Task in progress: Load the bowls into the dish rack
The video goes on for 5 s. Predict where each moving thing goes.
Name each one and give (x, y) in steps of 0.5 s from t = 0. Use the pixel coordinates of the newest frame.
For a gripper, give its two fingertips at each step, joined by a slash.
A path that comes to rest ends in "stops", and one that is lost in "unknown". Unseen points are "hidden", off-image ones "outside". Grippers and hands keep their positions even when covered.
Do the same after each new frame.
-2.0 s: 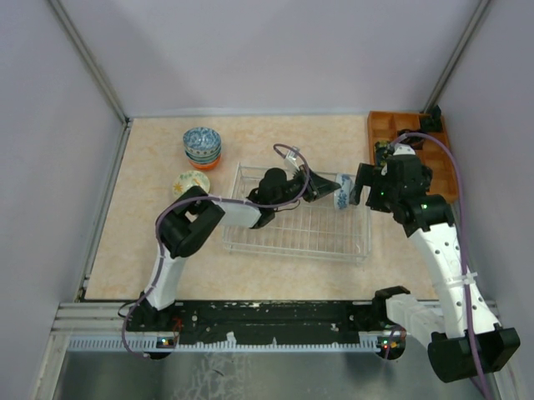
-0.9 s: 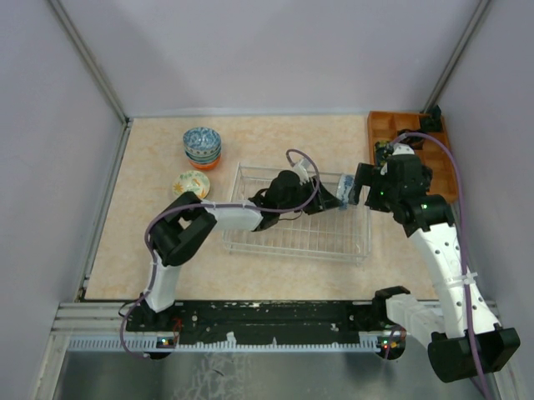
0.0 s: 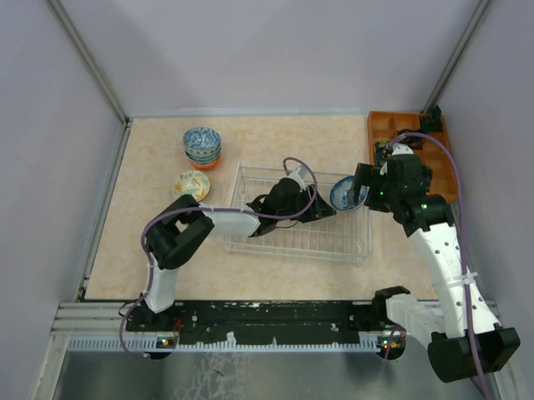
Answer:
blue and white patterned bowl: (347, 193) (350, 194) (350, 194) (352, 193) (352, 192) (347, 192) (336, 186) (339, 181) (345, 188) stops
robot's left gripper: (327, 214)/(335, 212) (344, 195)/(355, 196) (343, 193)/(355, 200) (354, 199)/(364, 208) (361, 200)/(364, 202) (359, 199)/(359, 199) (340, 192)/(340, 192) (338, 178)/(338, 178) (342, 187)/(342, 187) (340, 187)/(340, 187) (336, 189)/(336, 189)
robot's right gripper: (350, 194)/(381, 200) (350, 193)/(381, 199) (353, 191)/(383, 199) (360, 188)/(390, 198) (361, 187)/(391, 198) (361, 187)/(391, 198) (363, 184)/(388, 194) (365, 199)/(377, 203) (370, 203)/(372, 203) stops

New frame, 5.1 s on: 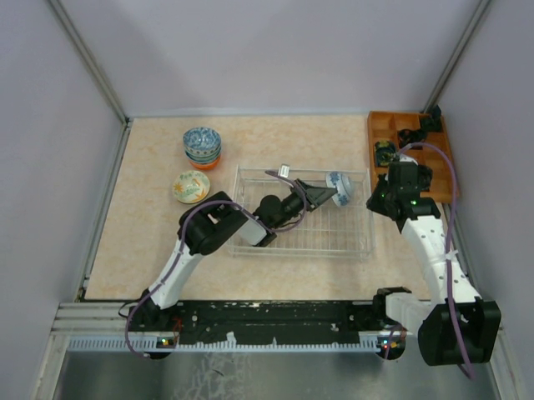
blue and white patterned bowl: (340, 188) (340, 188) (331, 192) (326, 189) (330, 189) (336, 189) (341, 189) stops
robot's left gripper: (335, 191)/(336, 190) (333, 194)/(336, 192) (327, 205)/(333, 202) (327, 209)/(329, 208) (334, 205)/(336, 205) (342, 190)/(344, 190) (341, 185)/(347, 185) (342, 188)/(348, 189) (338, 190)/(349, 195) (351, 186)/(360, 195) (349, 200)/(356, 207)

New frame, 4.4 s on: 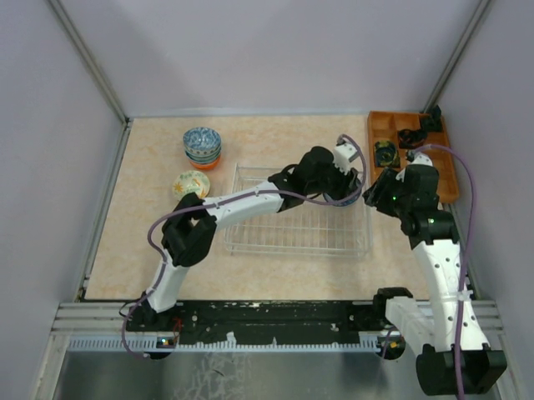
blue and white patterned bowl: (342, 189) (342, 189) (341, 188) (333, 187) (316, 179) (292, 182) (260, 186) (260, 186) (265, 185) stops
robot's left gripper: (351, 184)/(360, 192) (349, 199)/(356, 207) (354, 200)/(354, 200) (343, 195)/(343, 195) (325, 186)/(325, 186) (299, 183)/(299, 183) (268, 188)/(268, 188) (261, 183)/(261, 183) (263, 180)/(263, 180) (264, 176)/(264, 176) (265, 176)/(265, 176)
robot's right gripper: (366, 193)/(378, 199) (366, 194)/(379, 199) (366, 193)/(379, 199) (366, 193)/(378, 199) (365, 192)/(377, 197) (362, 192)/(375, 197) (358, 192)/(370, 197) (357, 193)/(370, 199) (357, 193)/(370, 199) (334, 194)/(353, 198) (292, 199)/(310, 198)

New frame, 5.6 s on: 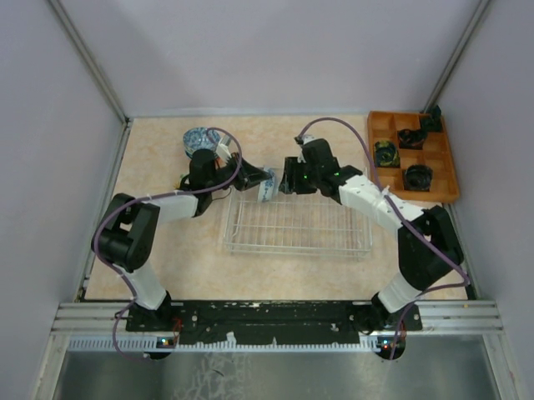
blue and white patterned bowl: (268, 185) (259, 187) (257, 185) (264, 186) (269, 186) (270, 187) (272, 187) (268, 187) (247, 184) (247, 189) (250, 186)
robot's left gripper: (268, 176)/(268, 175) (266, 175)/(268, 173) (263, 175)/(267, 172) (264, 180)/(272, 177) (247, 166)/(258, 162) (218, 176)/(232, 171) (211, 181)/(225, 177) (210, 184)/(224, 180) stops
robot's right gripper: (279, 189)/(291, 188) (272, 189)/(281, 188) (268, 189)/(280, 189) (273, 181)/(287, 181) (269, 184)/(283, 183) (249, 196)/(263, 191) (255, 193)/(256, 193) (252, 188)/(252, 188) (237, 184)/(238, 184) (242, 187)/(242, 187) (247, 182)/(247, 182)

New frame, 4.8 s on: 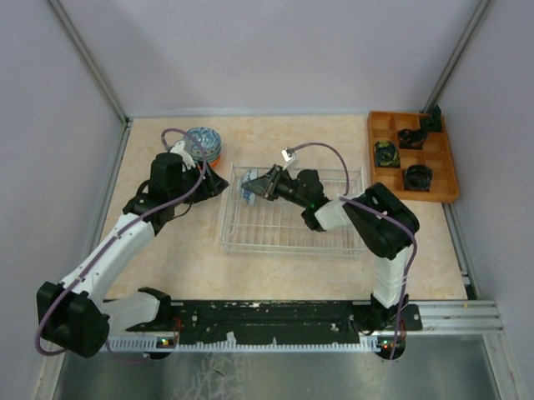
blue and white patterned bowl: (248, 187) (254, 184) (254, 184) (255, 184) (259, 185) (263, 187) (260, 185) (253, 183) (250, 183) (253, 184) (256, 184)
robot's right gripper: (243, 184)/(244, 184) (250, 185)/(254, 187) (252, 185)/(256, 187) (257, 185)/(260, 186) (261, 187)/(266, 188) (265, 191)/(271, 192) (263, 188)/(267, 188) (254, 179)/(259, 180) (245, 179)/(251, 179) (249, 187)/(257, 186) (250, 191)/(263, 188)

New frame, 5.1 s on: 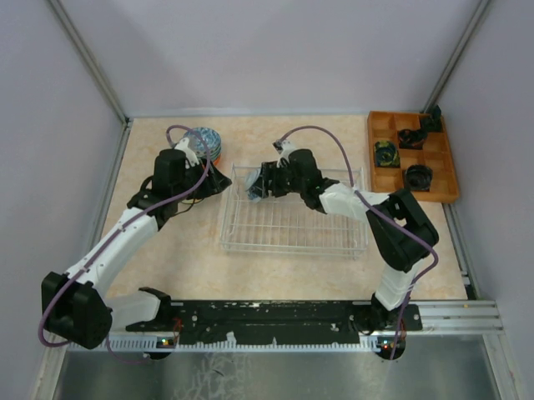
blue and white patterned bowl: (256, 184) (256, 185) (245, 186) (249, 196) (248, 196) (247, 197) hidden (254, 198) (260, 197) (262, 190) (255, 182)
robot's left gripper: (217, 185)/(229, 181) (217, 185)/(230, 181) (217, 185)/(229, 181) (217, 185)/(229, 181) (216, 181)/(229, 177) (207, 197)/(222, 193) (211, 222)/(224, 219) (227, 235)/(235, 234) (233, 238)/(243, 238) (228, 217)/(243, 216) (220, 218)/(236, 217)
robot's right gripper: (250, 190)/(263, 187) (247, 185)/(263, 181) (241, 180)/(257, 174) (241, 181)/(257, 176) (251, 189)/(275, 179) (266, 199)/(291, 187) (234, 210)/(251, 198) (237, 218)/(244, 212) (245, 209)/(245, 208) (256, 178)/(256, 178) (251, 183)/(251, 183)

